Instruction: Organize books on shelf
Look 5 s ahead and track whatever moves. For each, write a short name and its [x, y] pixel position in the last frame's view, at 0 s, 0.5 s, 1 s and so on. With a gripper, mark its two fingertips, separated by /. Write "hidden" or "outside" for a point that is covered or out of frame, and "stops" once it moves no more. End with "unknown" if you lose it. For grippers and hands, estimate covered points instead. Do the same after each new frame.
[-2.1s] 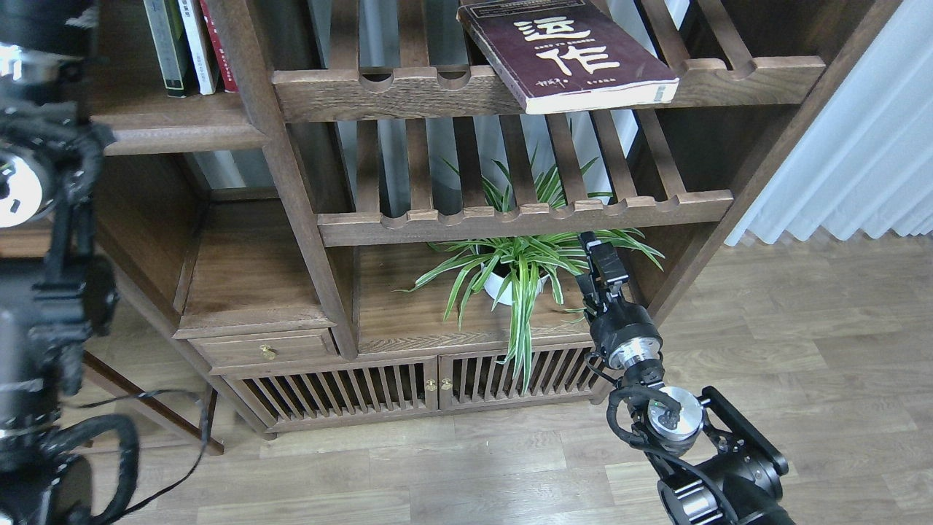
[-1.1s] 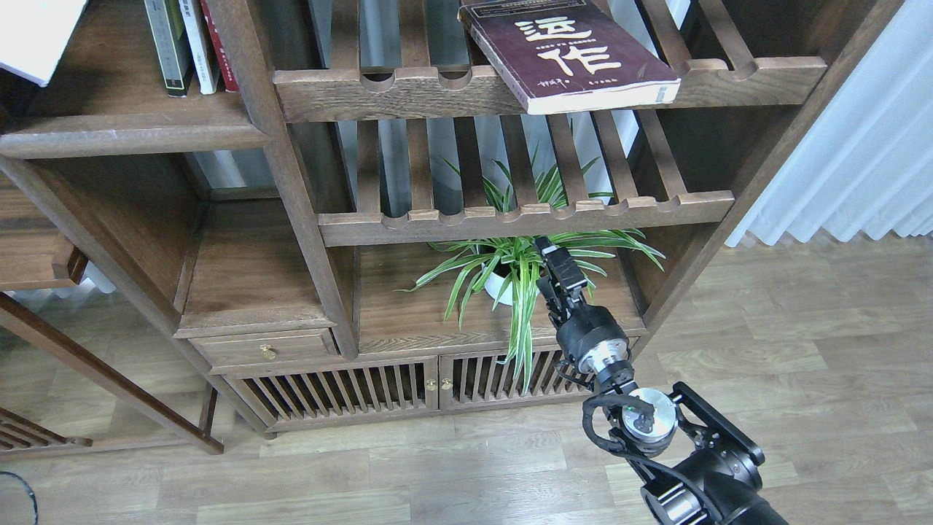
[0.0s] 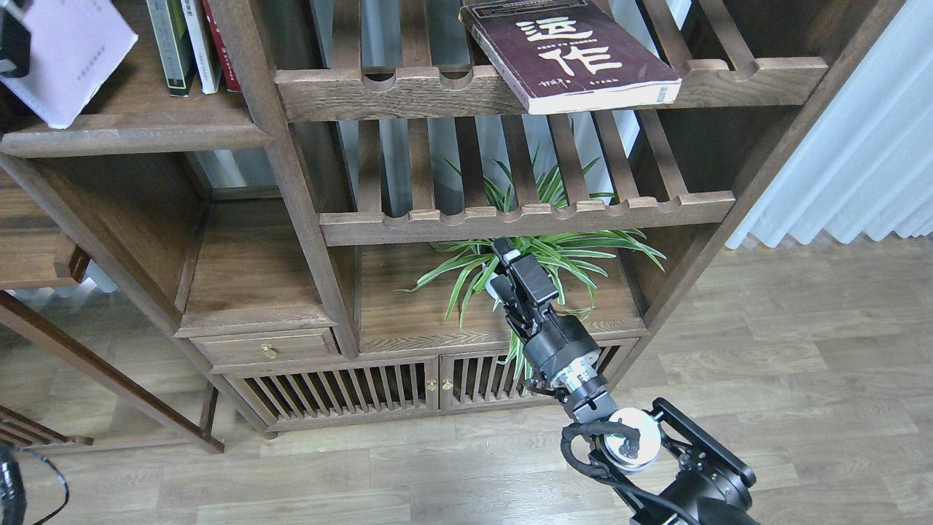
pale lavender book: [61, 47] [81, 16] [112, 22] [125, 32] [130, 40] stops
robot's right gripper: [525, 246]/[469, 275] [523, 244]/[467, 273] [516, 248]/[460, 279] [512, 251]/[456, 283] [511, 250]/[456, 282] [507, 255]/[452, 288] [513, 225]/[453, 257] [548, 155]/[476, 181] [556, 141]/[488, 160] [583, 117]/[514, 131] [578, 101]/[509, 116]

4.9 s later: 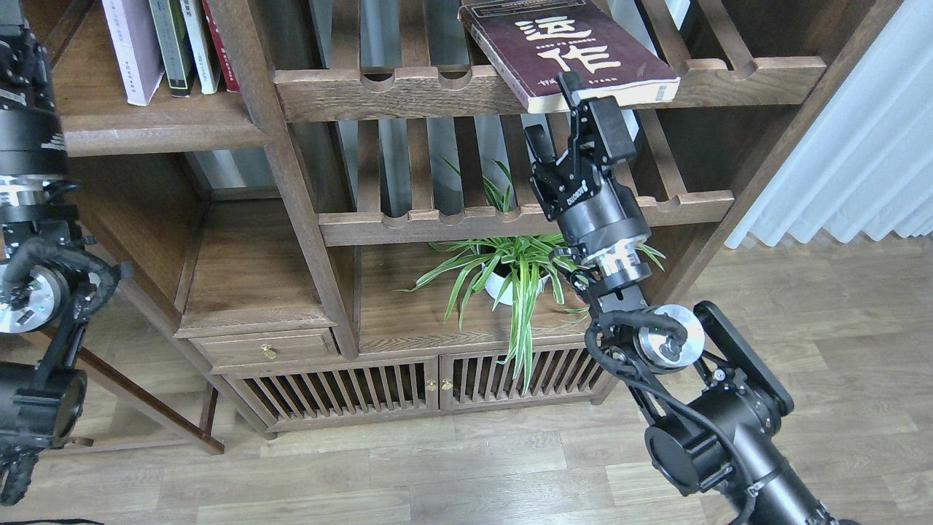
maroon book with white characters: [569, 48] [569, 48] [571, 42] [573, 36] [585, 23] [603, 24] [590, 67] [544, 137] [497, 206] [475, 252] [453, 269]
robot's left gripper: outside outside/[153, 3] [54, 28]/[163, 50] [57, 35]/[164, 56] [125, 73]/[215, 96] [283, 130]/[346, 152] [327, 146]/[380, 168] [382, 192]/[427, 224] [399, 216]/[441, 251] [408, 226]/[449, 262] [437, 253]/[452, 267]
robot's right gripper: [578, 94]/[508, 109] [607, 78]/[538, 88] [592, 59]/[536, 68] [591, 53]/[559, 57] [593, 43]/[590, 43] [613, 30]/[609, 30] [578, 142]/[576, 143] [533, 234]/[530, 235] [514, 256]/[511, 258] [492, 283]/[489, 284] [472, 297]/[469, 299]

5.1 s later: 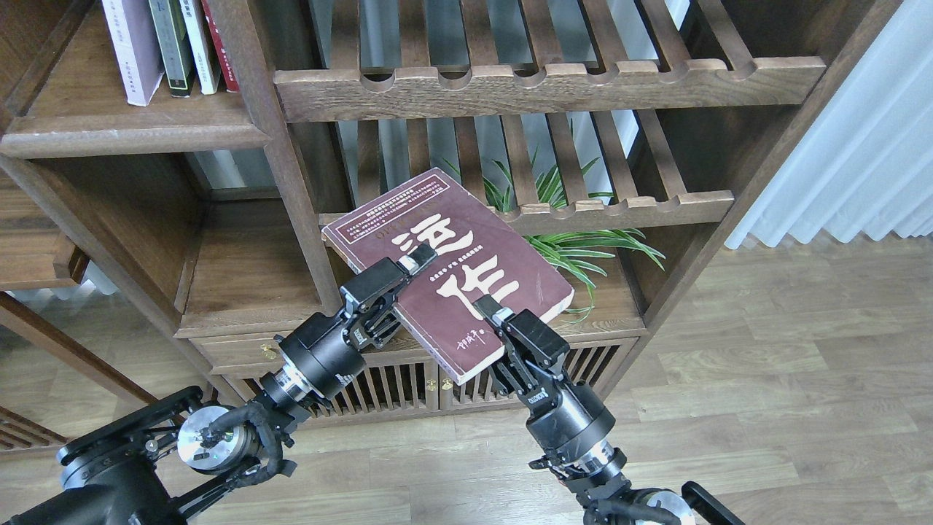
maroon book with white characters: [448, 273] [448, 267] [450, 263] [455, 271] [477, 171] [558, 89] hidden hidden hidden hidden hidden
robot's left gripper: [441, 257]/[449, 265] [442, 258]/[444, 260] [442, 260]/[444, 262] [449, 269]/[449, 269] [476, 159]/[476, 159] [552, 68]/[552, 68] outside outside outside outside outside
robot's right gripper: [472, 298]/[468, 300] [475, 296]/[459, 306] [511, 290]/[462, 321] [613, 275]/[559, 291] [594, 263]/[539, 284] [577, 261]/[523, 286] [575, 249]/[520, 274] [562, 242]/[508, 270] [560, 238]/[505, 268] [558, 244]/[503, 274] [515, 239]/[461, 277]

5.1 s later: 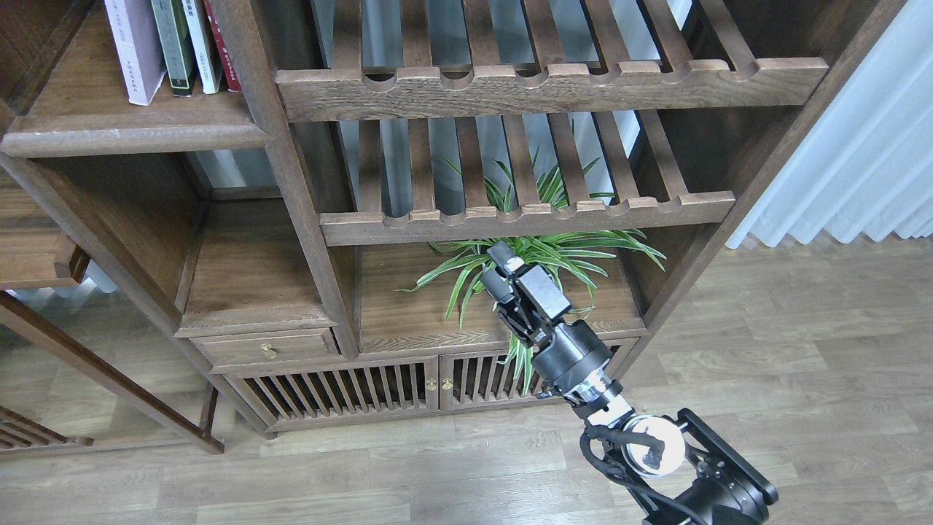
maroon book with white characters: hidden hidden hidden hidden [43, 6] [56, 15] [76, 17] [78, 17] [88, 38] [88, 46] [91, 45]
robot's right gripper: [506, 241]/[453, 280] [479, 257]/[429, 301] [466, 266]/[416, 313] [460, 258]/[411, 308] [459, 253]/[410, 303] [451, 263]/[403, 315] [452, 264]/[403, 315] [450, 258]/[402, 310] [451, 262]/[402, 314] [444, 270]/[396, 324] [446, 272]/[398, 326]

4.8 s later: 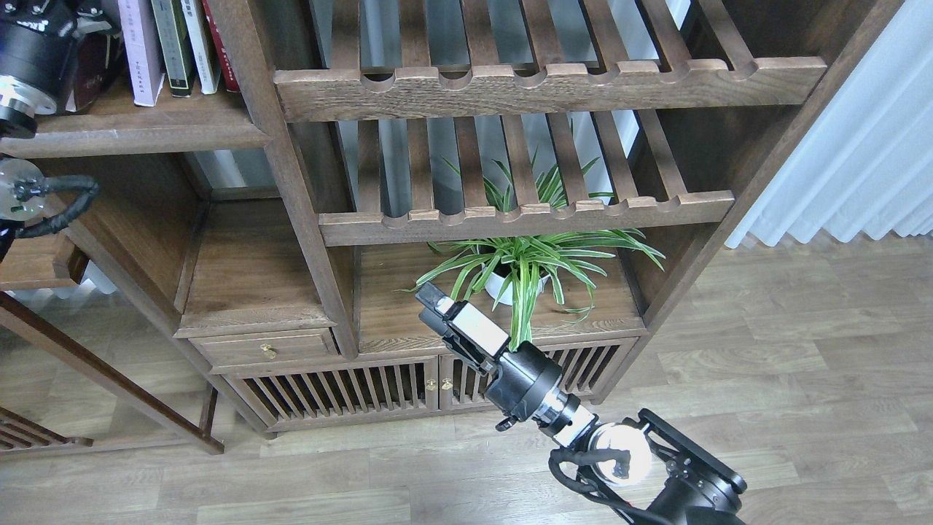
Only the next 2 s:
robot's right gripper: [444, 270]/[396, 324] [445, 272]/[398, 325] [445, 260]/[397, 314] [446, 237]/[397, 291] [454, 218]/[404, 270]

